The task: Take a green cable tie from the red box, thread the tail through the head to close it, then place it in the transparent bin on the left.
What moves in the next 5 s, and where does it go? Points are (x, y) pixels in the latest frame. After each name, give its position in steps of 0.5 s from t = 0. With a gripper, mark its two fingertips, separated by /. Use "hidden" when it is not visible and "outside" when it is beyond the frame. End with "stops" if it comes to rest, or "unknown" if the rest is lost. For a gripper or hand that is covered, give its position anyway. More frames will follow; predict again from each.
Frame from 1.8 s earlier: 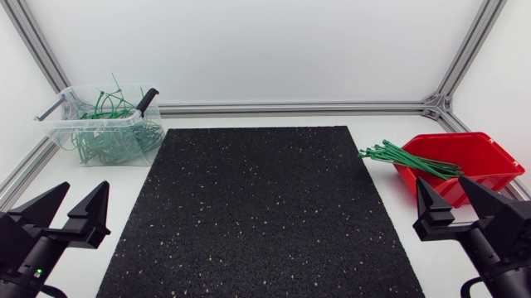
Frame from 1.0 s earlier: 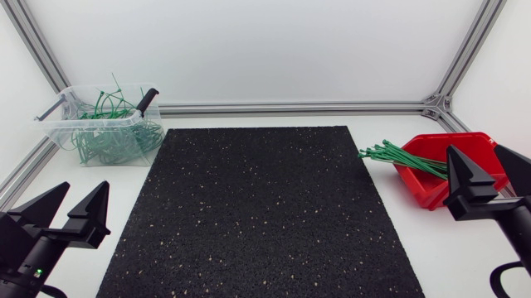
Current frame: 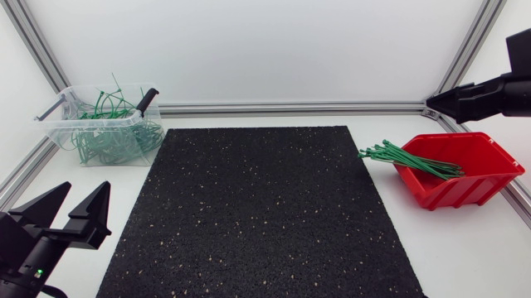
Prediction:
green cable tie: (413, 167) (413, 167) (413, 167) (413, 167) (413, 167) (416, 165) (431, 155) (438, 142) (436, 131) (379, 153) (318, 165)
robot's right gripper: (422, 102)/(456, 94) (393, 158)/(408, 131) (379, 165)/(382, 144) (373, 169)/(375, 157) (372, 166)/(373, 161) (374, 162)/(374, 162) (393, 139)/(393, 139) (422, 84)/(422, 84) (420, 63)/(420, 63) (350, 80)/(350, 80) (303, 89)/(303, 89)

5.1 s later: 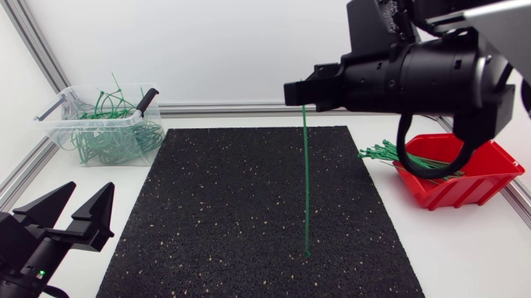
green cable tie: (306, 167) (263, 171) (248, 190) (281, 221) (280, 235) (279, 237) stops
robot's right gripper: (298, 90)/(298, 90) (265, 101)/(265, 101) (260, 118)/(260, 118) (311, 168)/(311, 168) (318, 187)/(323, 188) (313, 192)/(331, 191) (280, 217)/(292, 199) (275, 271)/(271, 233) (266, 270)/(258, 237) (262, 266)/(257, 249) (260, 258)/(259, 257)

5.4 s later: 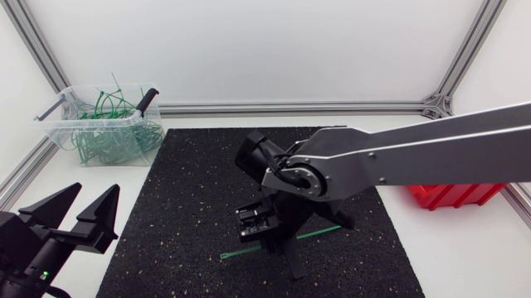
green cable tie: (282, 241) (303, 176) (325, 150) (335, 139) (332, 130) (306, 136) (291, 138) (285, 143) (279, 147) stops
robot's left gripper: (83, 185)/(123, 187) (87, 185)/(126, 188) (90, 175)/(127, 177) (120, 155)/(154, 160) (168, 108)/(197, 111) (197, 110)/(226, 103) (216, 104)/(243, 91) (229, 102)/(252, 89) (232, 96)/(252, 86) (233, 92)/(248, 83) (234, 87)/(242, 82)
robot's right gripper: (262, 250)/(262, 249) (283, 174)/(283, 173) (303, 147)/(303, 146) (315, 132)/(316, 131) (314, 115)/(314, 114) (283, 124)/(284, 123) (271, 122)/(271, 121) (261, 127)/(262, 126) (257, 130)/(258, 129) stops

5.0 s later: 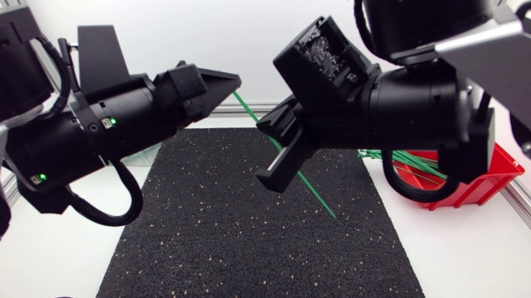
green cable tie: (277, 144) (276, 143) (276, 147) (245, 179) (237, 211) (241, 224) (244, 223) (247, 219) (247, 213) stops
robot's left gripper: (234, 87)/(242, 82) (235, 83)/(239, 81) (240, 84)/(241, 83) (227, 127)/(227, 127) (235, 155)/(235, 155) (240, 171)/(240, 171) (247, 159)/(247, 159) (248, 155)/(248, 155) (247, 148)/(249, 155) (246, 143)/(249, 149) (248, 143)/(249, 146)
robot's right gripper: (256, 127)/(256, 127) (255, 127)/(256, 126) (252, 131)/(255, 128) (261, 146)/(277, 123) (247, 186)/(258, 160) (237, 208)/(243, 183) (233, 202)/(236, 186) (236, 188)/(237, 187) (237, 180)/(237, 180) (238, 174)/(238, 174) (241, 170)/(241, 170)

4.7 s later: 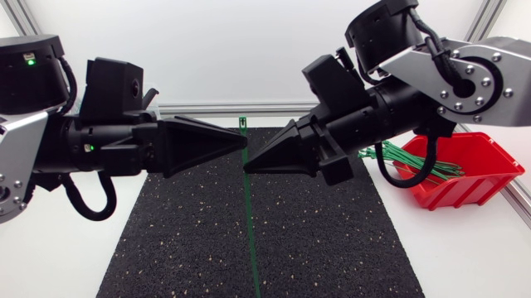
green cable tie: (249, 209) (249, 209) (244, 205) (232, 195) (226, 188) (226, 184) (227, 184) (225, 195) (224, 199) (225, 197) (225, 192)
robot's left gripper: (246, 142)/(248, 146) (247, 141)/(248, 143) (249, 142)/(249, 142) (226, 124)/(226, 123) (214, 104)/(214, 104) (219, 107)/(219, 107) (220, 108)/(220, 108) (220, 118)/(220, 118) (222, 127)/(222, 127) (223, 130)/(223, 130) (223, 123)/(223, 123)
robot's right gripper: (241, 171)/(241, 171) (241, 171)/(241, 171) (241, 171)/(241, 171) (265, 189)/(271, 164) (275, 221)/(281, 172) (272, 230)/(266, 178) (260, 233)/(246, 187) (259, 215)/(244, 176) (258, 213)/(244, 183) (250, 219)/(234, 196) (243, 220)/(227, 197)

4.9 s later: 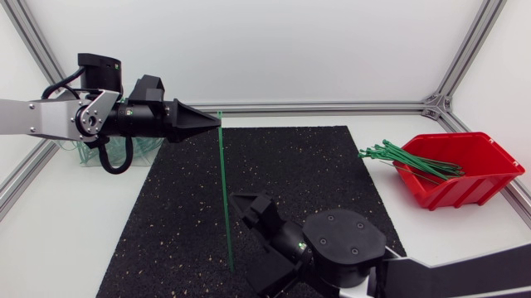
robot's right gripper: (245, 218)/(229, 195) (246, 224)/(231, 199) (261, 229)/(245, 196) (243, 236)/(227, 203) (248, 260)/(228, 233) (238, 259)/(217, 236) (231, 273)/(208, 255) (230, 268)/(207, 250) (230, 259)/(215, 246) (227, 261)/(222, 257) (227, 257)/(223, 253)

